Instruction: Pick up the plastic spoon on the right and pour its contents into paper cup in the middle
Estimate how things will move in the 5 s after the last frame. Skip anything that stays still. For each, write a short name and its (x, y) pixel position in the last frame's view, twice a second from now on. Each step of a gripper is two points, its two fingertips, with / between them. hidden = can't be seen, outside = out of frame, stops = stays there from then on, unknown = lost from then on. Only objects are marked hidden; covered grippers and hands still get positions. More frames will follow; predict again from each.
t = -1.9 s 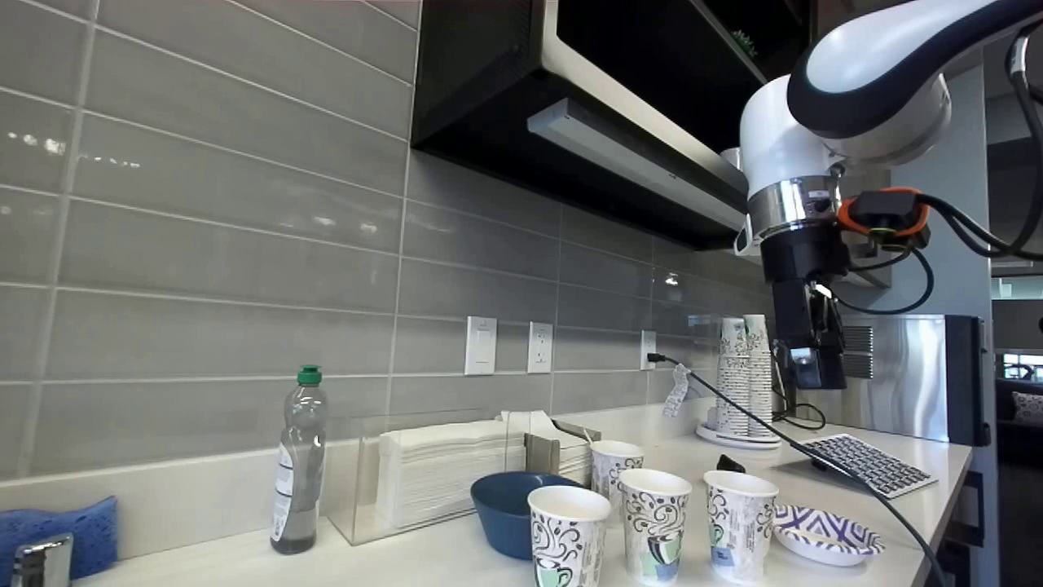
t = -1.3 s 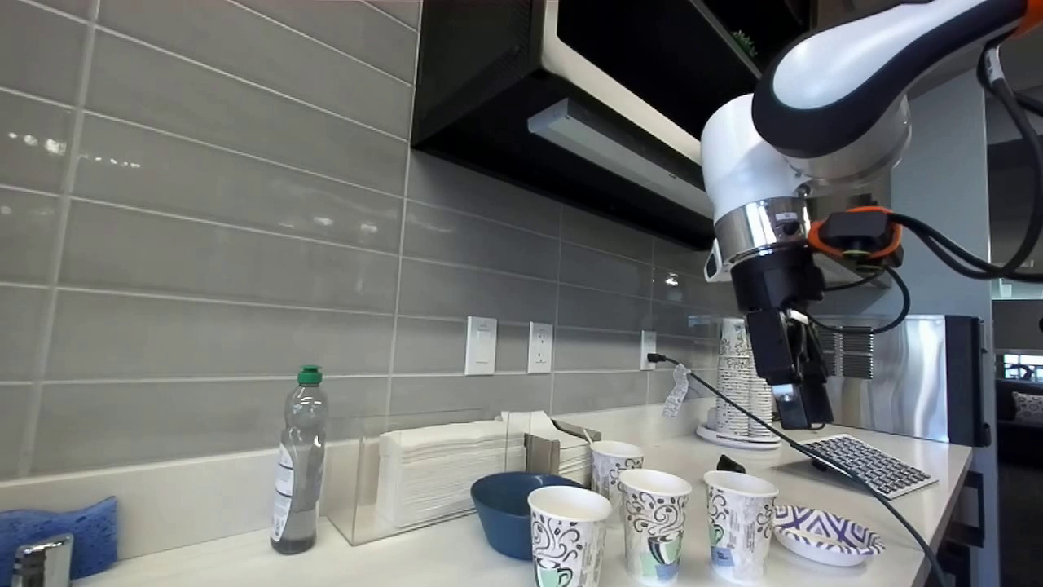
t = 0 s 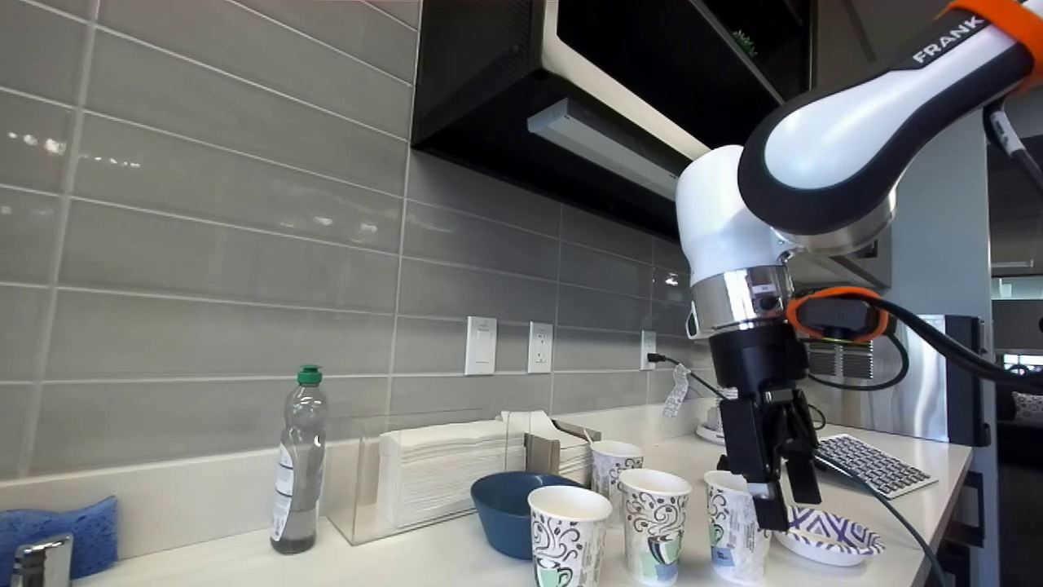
white plastic spoon: hidden hidden hidden hidden hidden hidden hidden hidden hidden (756, 539) (746, 503)
dark brown food pieces: hidden hidden hidden hidden hidden hidden hidden hidden hidden (808, 558) (797, 521)
gripper: (807, 501)/(776, 527) (801, 518)/(763, 545) (781, 530)/(738, 553) (770, 578)/outside outside outside outside outside outside (741, 515)/(736, 519) (739, 507)/(734, 511)

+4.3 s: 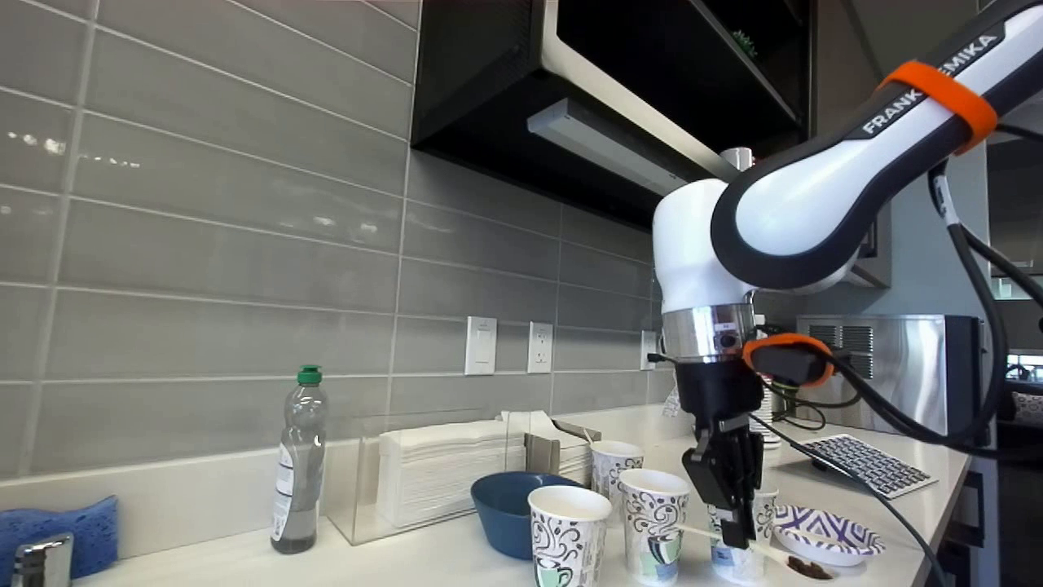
white plastic spoon: (758, 549) (753, 517) (728, 471) (680, 421) (647, 417) (616, 417) (610, 425) (610, 433) (615, 428) (619, 419) (627, 413)
dark brown food pieces: (808, 569) (807, 537) (774, 486) (716, 435) (680, 434) (646, 437) (639, 447) (639, 458) (646, 457) (647, 451) (653, 448)
gripper: (743, 539)/(737, 543) (740, 509)/(736, 513) (715, 465)/(711, 469) (670, 412)/(665, 415) (635, 416)/(631, 417) (610, 412)/(606, 414) (605, 418)/(601, 420) (605, 426)/(601, 428) (612, 420)/(608, 422) (617, 409)/(612, 411) (620, 404)/(615, 405)

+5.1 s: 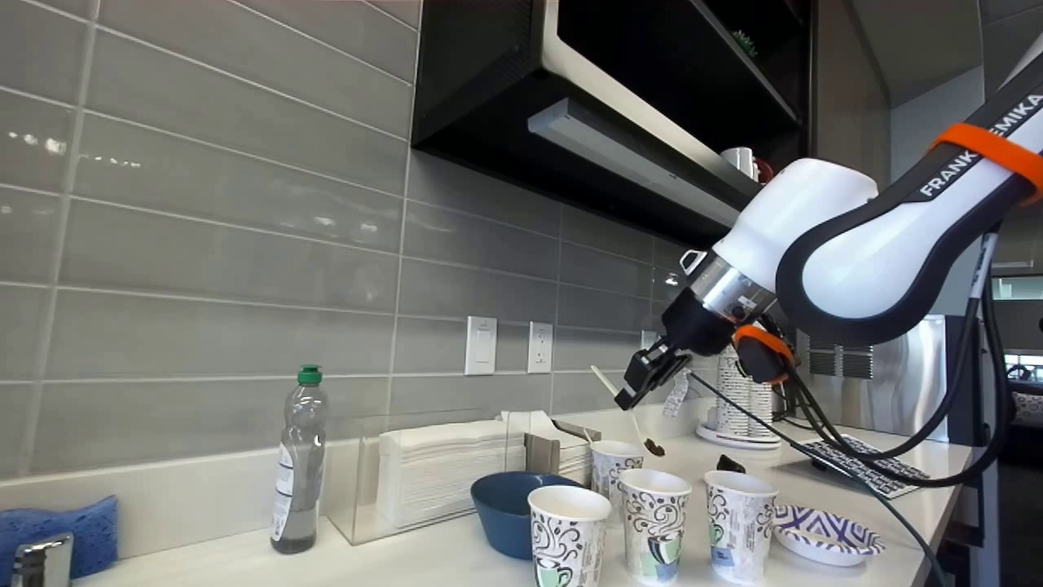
white plastic spoon: (629, 413) (638, 405) (633, 394) (630, 390) (634, 392) (639, 394) (661, 392) (710, 433) (727, 482) (725, 527) (723, 572)
gripper: (625, 404)/(621, 406) (634, 398)/(630, 399) (635, 389)/(630, 390) (625, 380)/(620, 381) (629, 384)/(625, 384) (631, 384)/(627, 385) (651, 377)/(647, 379) (704, 419)/(701, 422) (706, 487)/(704, 491) (704, 518)/(702, 523) (716, 576)/(715, 582)

